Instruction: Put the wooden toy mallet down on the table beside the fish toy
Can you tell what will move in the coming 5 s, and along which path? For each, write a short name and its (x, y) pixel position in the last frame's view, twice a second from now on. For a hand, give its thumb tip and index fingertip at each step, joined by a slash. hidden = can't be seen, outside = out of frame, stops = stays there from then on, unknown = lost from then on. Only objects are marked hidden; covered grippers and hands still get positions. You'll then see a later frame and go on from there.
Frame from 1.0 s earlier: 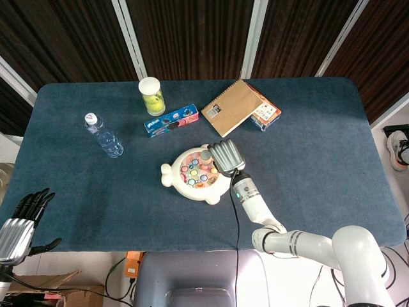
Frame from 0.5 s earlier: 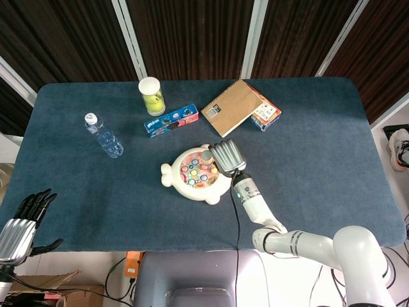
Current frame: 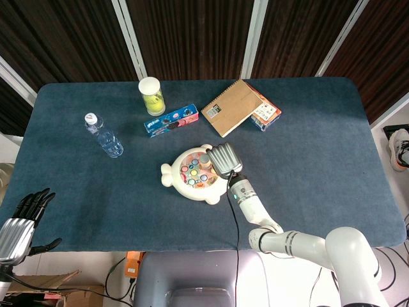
wooden toy mallet: (214, 162) (216, 161) (223, 164) (223, 166) (235, 161) (259, 164) (265, 171) (268, 172) (269, 172) (271, 172) (273, 172)
right robot hand: (213, 164)/(208, 154) (215, 162)/(210, 152) (222, 165)/(217, 155) (223, 167)/(217, 158) (234, 163)/(230, 153) (256, 167)/(254, 156) (262, 173)/(259, 163) (264, 175)/(262, 164) (266, 175)/(264, 164) (269, 175)/(267, 163) (271, 176)/(268, 161)

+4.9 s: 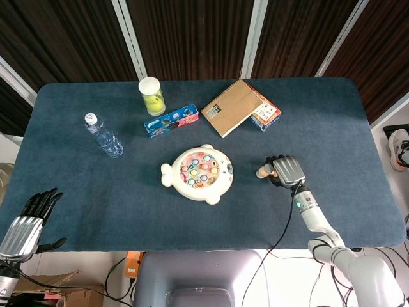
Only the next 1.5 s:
right robot hand: (270, 176)/(267, 162) (276, 177)/(272, 159) (300, 189)/(297, 162) (333, 221)/(338, 184)

